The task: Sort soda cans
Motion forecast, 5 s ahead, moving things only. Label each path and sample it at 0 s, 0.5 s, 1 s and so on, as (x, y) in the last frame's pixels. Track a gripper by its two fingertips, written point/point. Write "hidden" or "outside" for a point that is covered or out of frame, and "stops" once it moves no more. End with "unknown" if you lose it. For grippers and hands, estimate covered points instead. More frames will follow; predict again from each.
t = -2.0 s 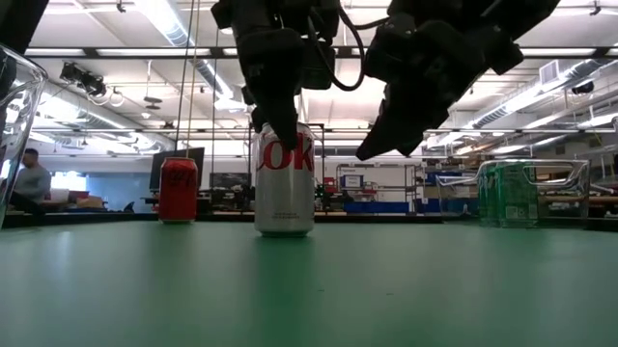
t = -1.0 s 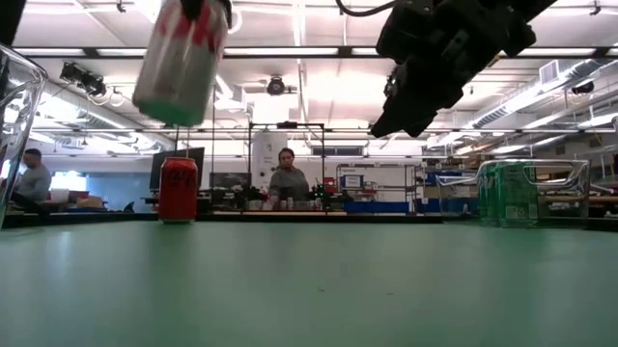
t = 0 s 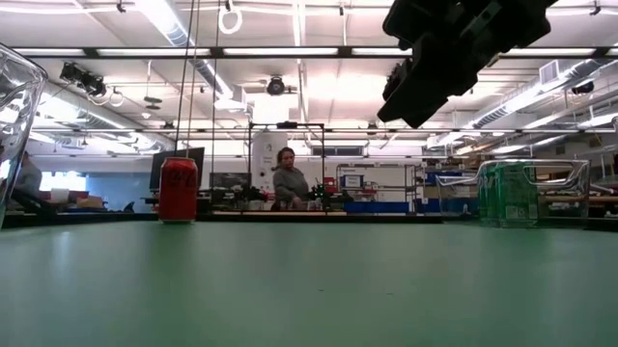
robot's left gripper: outside outside outside outside outside outside (33, 14)/outside (149, 44)/(153, 41) (181, 82)/(181, 82) (185, 120)/(187, 119) (181, 145)/(189, 145)
robot's right gripper: (385, 116)/(385, 116) (382, 113)/(382, 113) (382, 113)/(382, 113) (383, 113)/(383, 113) (383, 113)/(383, 113) (383, 113)/(383, 113) (386, 117)/(386, 117) (381, 121)/(381, 121) (370, 127)/(370, 127) (367, 134)/(367, 134) (370, 156)/(370, 156)

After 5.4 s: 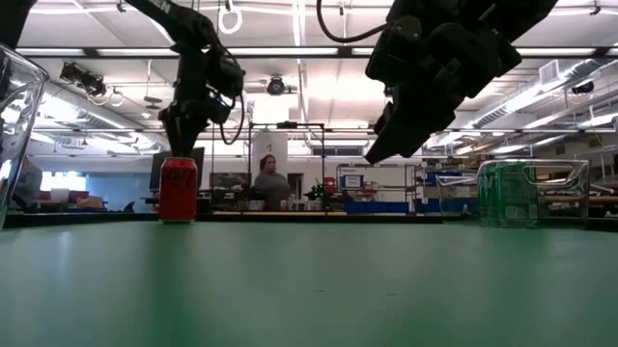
robot's left gripper: (177, 156)/(185, 157) (171, 157)/(179, 160) (177, 160)/(186, 159) (176, 160)/(185, 159) (174, 155)/(182, 155) (174, 158)/(183, 157) (176, 158)/(185, 158) (174, 160)/(183, 160) (176, 168)/(185, 169) (178, 171)/(185, 171) (177, 178)/(189, 178)

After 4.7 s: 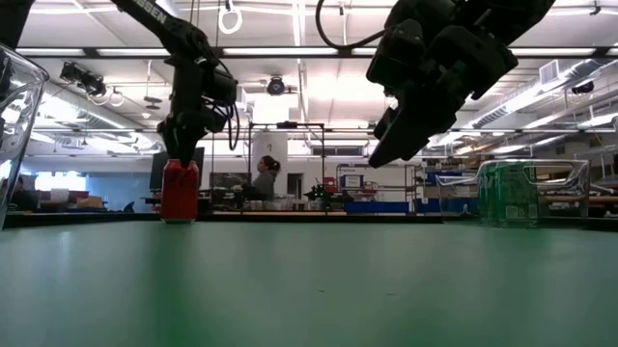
red Coca-Cola can: (180, 191) (181, 190) (186, 180) (207, 144) (221, 120) (215, 116) (210, 113) (206, 111) (209, 111) (215, 111) (216, 111)
clear plastic bin: hidden hidden hidden hidden hidden hidden (604, 183) (562, 180) (521, 179) (506, 180) (506, 180)
red Coca-Cola can: hidden hidden hidden hidden hidden hidden hidden (577, 161) (500, 173) (478, 176) (478, 176)
red Coca-Cola can: hidden hidden hidden hidden hidden hidden (616, 161) (567, 166) (482, 174) (462, 176) (462, 176)
robot's left gripper: (177, 172)/(185, 172) (175, 189)/(186, 190) (174, 187)/(181, 188) (204, 144)/(210, 143) (213, 127)/(217, 122) (204, 119)/(208, 115) (203, 119)/(207, 115) (198, 119)/(202, 115) (199, 119)/(203, 115) (208, 119)/(213, 114) (210, 119)/(214, 114)
robot's right gripper: (378, 158)/(375, 162) (378, 157)/(374, 162) (379, 157)/(374, 163) (430, 95)/(427, 100) outside outside (553, 188)/(553, 188) (438, 174)/(438, 174) (392, 161)/(392, 161) (399, 93)/(399, 93) (609, 75)/(609, 75)

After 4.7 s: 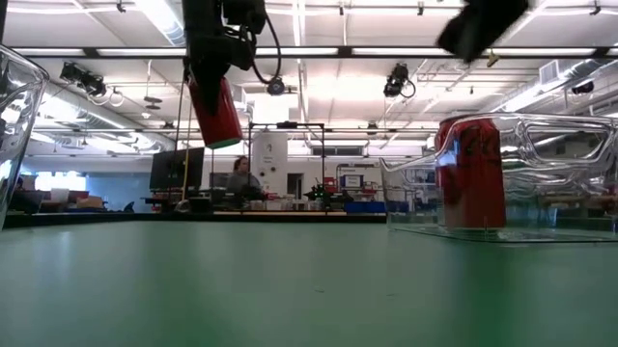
red Coca-Cola can: (215, 111) (217, 111) (220, 111) (235, 112) (275, 115) (291, 119) (306, 124) (314, 137) (316, 154) (317, 165) (318, 171)
clear plastic bin: (506, 180) (506, 180) (450, 185) (404, 188) (386, 190) (377, 189) (368, 189) (358, 189) (347, 190) (342, 190) (342, 190)
red Coca-Cola can: (478, 176) (478, 176) (428, 181) (386, 186) (367, 187) (356, 187) (344, 186) (335, 186) (326, 186) stops
red Coca-Cola can: (462, 176) (462, 176) (418, 180) (380, 184) (365, 185) hidden hidden hidden hidden hidden hidden
robot's left gripper: (209, 119)/(213, 114) (211, 119)/(215, 114) (211, 119)/(216, 114) (226, 118)/(233, 112) (278, 116)/(286, 107) (299, 126)/(307, 117) (304, 126)/(312, 118) (301, 146)/(309, 140) (308, 153)/(316, 146) (308, 169)/(316, 163) (311, 174)/(319, 168)
robot's right gripper: (466, 62)/(466, 62) outside (546, 158)/(546, 158) (460, 168)/(460, 168) (430, 168)/(430, 168) (452, 147)/(452, 147) (439, 176)/(439, 176) (422, 166)/(422, 166) (410, 157)/(410, 157) (397, 149)/(397, 149) (394, 146)/(394, 146)

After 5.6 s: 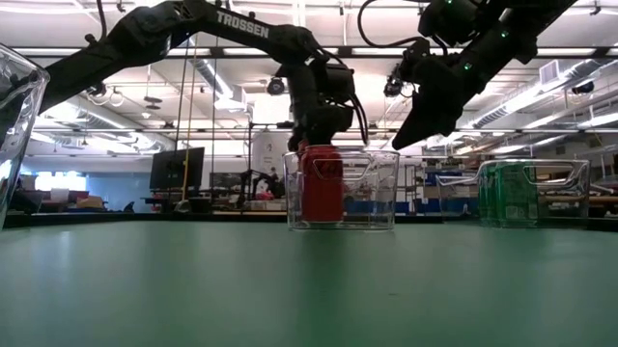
red Coca-Cola can: (320, 174) (319, 174) (319, 174) (319, 174) (323, 183) (324, 186) (314, 185) (307, 184) (302, 183) (301, 178) (300, 174)
clear plastic bin: (342, 190) (342, 190) (342, 190) (342, 190) (342, 190) (342, 190) (329, 190) (324, 190) stops
red Coca-Cola can: (323, 186) (323, 186) (323, 186) (323, 186) (323, 184) (323, 184) (306, 184) (299, 184) stops
robot's left gripper: (316, 178)/(325, 172) (313, 178)/(322, 172) (312, 178)/(320, 173) (313, 178)/(322, 172) (317, 185)/(326, 180) (315, 190)/(321, 185) (304, 186)/(304, 184) (301, 178)/(299, 177) (299, 177)/(297, 176) (299, 173)/(295, 172) (299, 167)/(296, 164)
robot's right gripper: (394, 146)/(395, 147) (375, 135)/(376, 137) (340, 168)/(340, 168) (341, 167)/(341, 167) (341, 168)/(341, 168) (343, 172)/(343, 172) (343, 172)/(343, 173) (334, 177)/(334, 177) (324, 179)/(324, 179) (324, 175)/(324, 175) (331, 166)/(331, 166)

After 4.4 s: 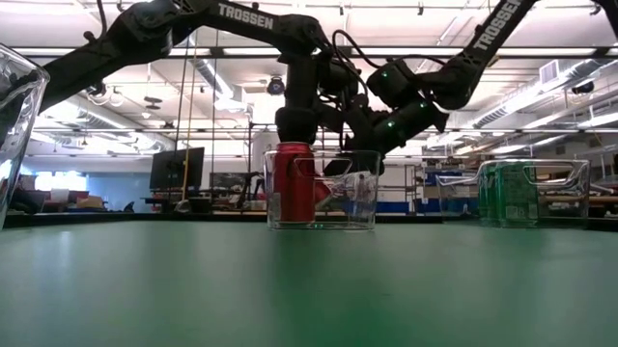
red Coca-Cola can: (300, 178) (302, 175) (293, 170) (306, 178) (324, 184) stops
robot's left gripper: (298, 173)/(295, 172) (300, 170)/(297, 168) (289, 163)/(283, 165) (300, 163)/(291, 164) (299, 173)/(289, 176) (301, 167)/(293, 170) (300, 137)/(299, 138) (289, 84)/(289, 84) (287, 15)/(287, 15) outside outside
robot's right gripper: (325, 176)/(325, 176) (324, 168)/(324, 168) (368, 139)/(368, 139) (374, 141)/(375, 141) (370, 138)/(372, 139) (368, 135)/(370, 137) (369, 130)/(370, 132) (374, 123)/(374, 123) (376, 114)/(376, 114) (380, 84)/(380, 84) (389, 49)/(389, 49)

